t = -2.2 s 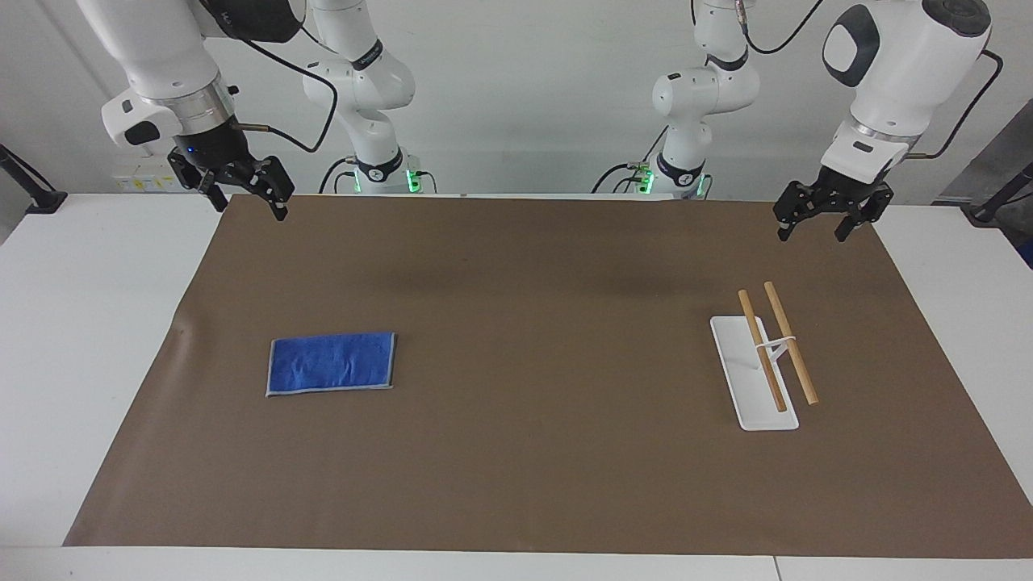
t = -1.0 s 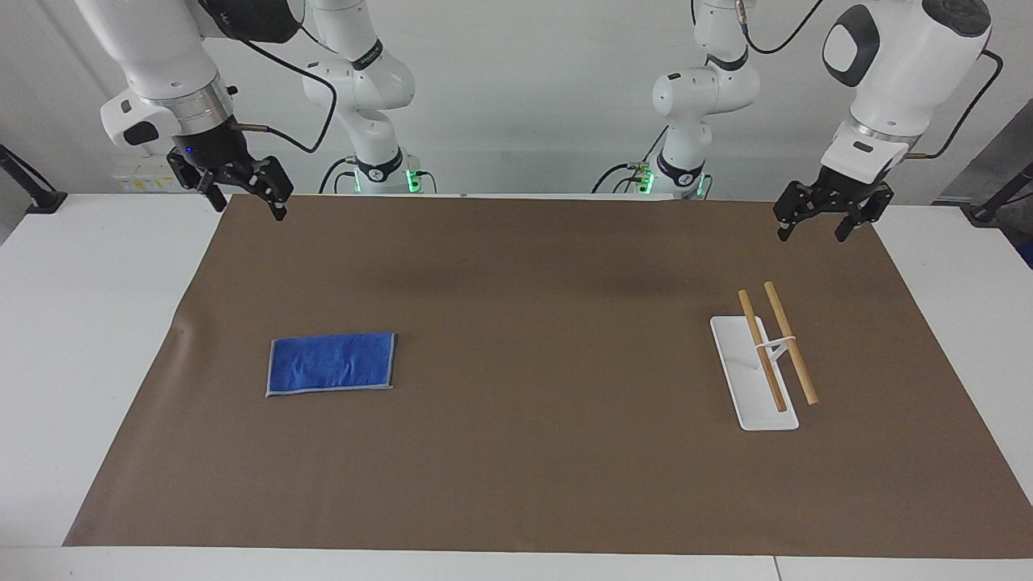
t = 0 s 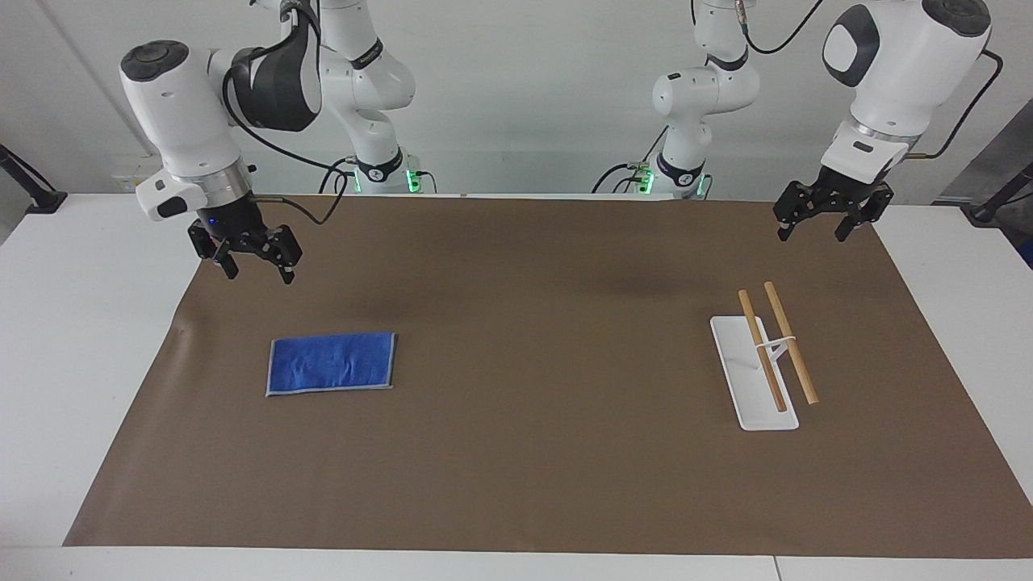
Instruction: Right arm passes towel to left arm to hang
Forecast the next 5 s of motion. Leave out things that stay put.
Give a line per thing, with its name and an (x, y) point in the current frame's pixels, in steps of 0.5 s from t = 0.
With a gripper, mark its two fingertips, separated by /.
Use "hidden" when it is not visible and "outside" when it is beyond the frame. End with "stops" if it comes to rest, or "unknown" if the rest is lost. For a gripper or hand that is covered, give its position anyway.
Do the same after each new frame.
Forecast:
blue towel: (331, 363) (331, 363) (331, 363) (331, 363) (331, 363) (331, 365) (338, 367) (366, 376) (431, 348) (485, 322) (536, 299)
robot's left gripper: (786, 236)/(839, 236) (786, 236)/(839, 236) (786, 236)/(839, 236) (786, 236)/(839, 236) (786, 236)/(839, 236) (786, 236)/(839, 236) (786, 236)/(839, 236) (786, 236)/(839, 236) (786, 236)/(839, 236) (783, 236)/(837, 236) (759, 233)/(811, 232)
robot's right gripper: (237, 276)/(289, 280) (251, 319)/(301, 319) (270, 350)/(317, 350) (285, 362)/(330, 361) (291, 365)/(335, 363) (306, 368)/(322, 367) (316, 369)/(322, 368) (347, 362)/(353, 362) (429, 330)/(436, 329) (482, 302)/(488, 302) (531, 282)/(536, 283)

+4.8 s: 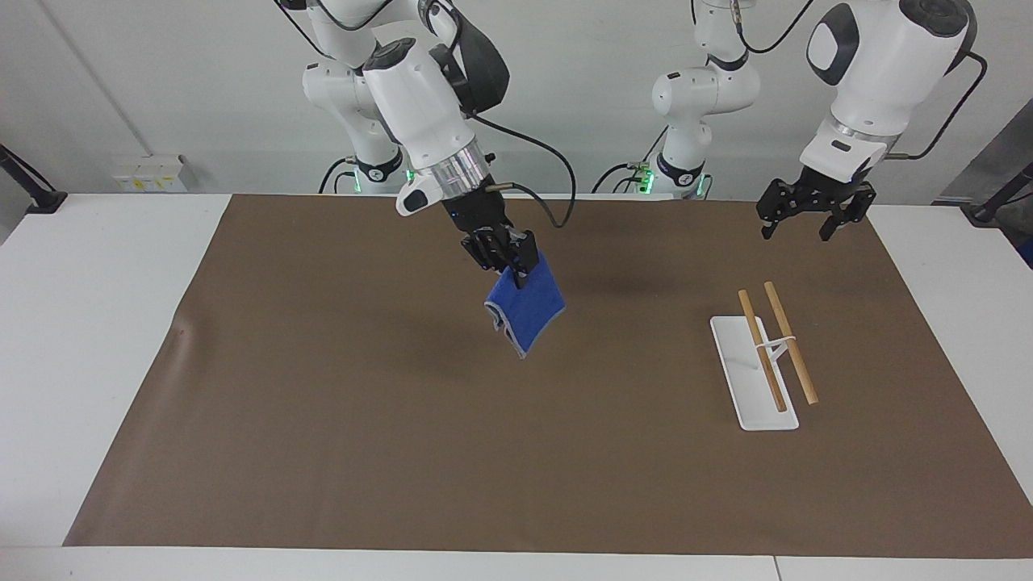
blue towel: (526, 303) (559, 289) (565, 287) (565, 287) (565, 287) (565, 287) (568, 290) (571, 292) (581, 310) (594, 328) (674, 356)
robot's left gripper: (769, 235)/(823, 235) (717, 236)/(757, 227) (688, 256)/(699, 238) (638, 284)/(633, 261) (614, 309)/(605, 285) (611, 308)/(595, 285) (610, 313)/(599, 298) (608, 315)/(604, 310) (616, 318)/(615, 318) (615, 322)/(615, 321) (695, 348)/(695, 347)
robot's right gripper: (519, 286)/(524, 287) (556, 275)/(560, 276) (560, 277)/(565, 278) (562, 278)/(566, 279) (562, 278)/(567, 279) (562, 278)/(567, 279) (562, 278)/(567, 279) (562, 278)/(567, 279) (560, 278)/(568, 280) (537, 269)/(571, 279) (448, 260)/(487, 273)

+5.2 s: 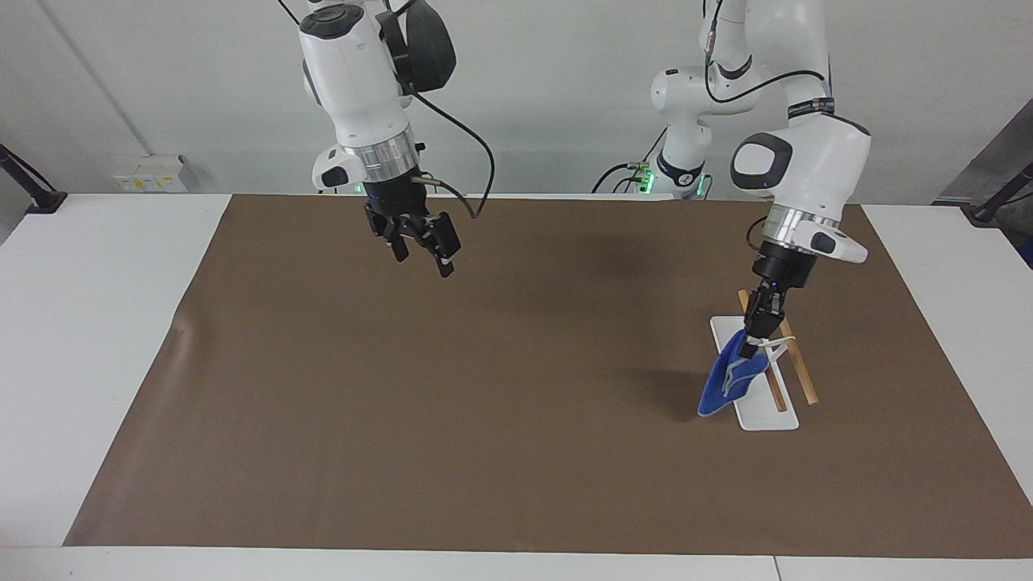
blue towel: (731, 373) (777, 363) (790, 360) (788, 361) (786, 362) (784, 363) (773, 365) stops
robot's left gripper: (746, 356)/(746, 355) (835, 350)/(834, 350) (859, 341)/(859, 341) (861, 341)/(861, 340) (861, 359)/(861, 359) (859, 363)/(859, 362) (879, 366)/(881, 351) (901, 357)/(905, 341) (871, 310)/(887, 295) (801, 256)/(831, 247) (779, 247)/(811, 240)
robot's right gripper: (406, 260)/(447, 274) (328, 266)/(378, 276) (304, 258)/(355, 267) (284, 253)/(337, 264) (273, 251)/(327, 262) (259, 240)/(314, 251) (242, 220)/(297, 233) (240, 208)/(293, 221) stops

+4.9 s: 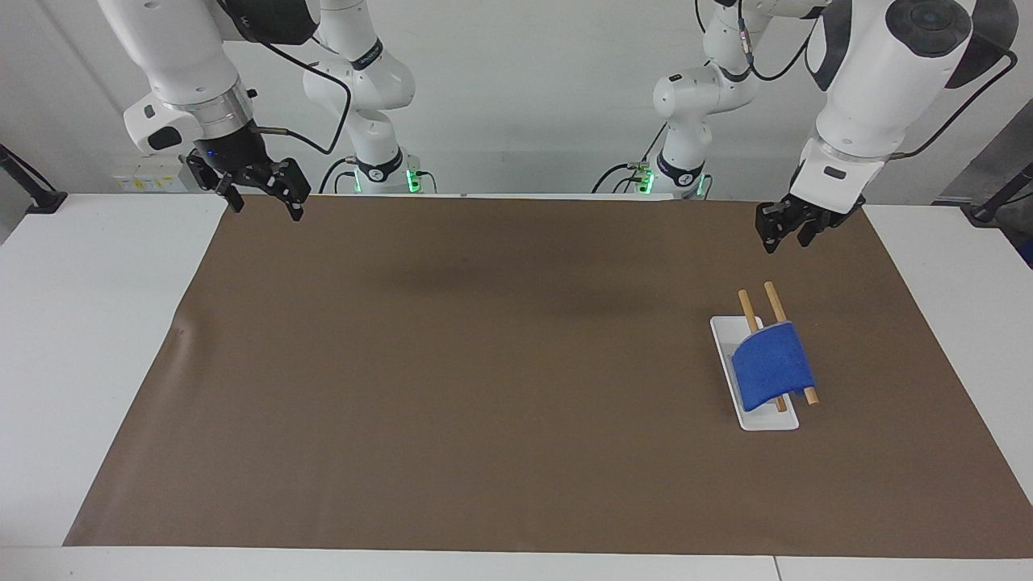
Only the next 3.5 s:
robot's left gripper: (771, 248)/(803, 241) (816, 244)/(846, 237) (806, 247)/(835, 241) (799, 246)/(828, 241) (785, 252)/(821, 247) (783, 262)/(823, 260) (778, 258)/(833, 255) (775, 255)/(830, 253)

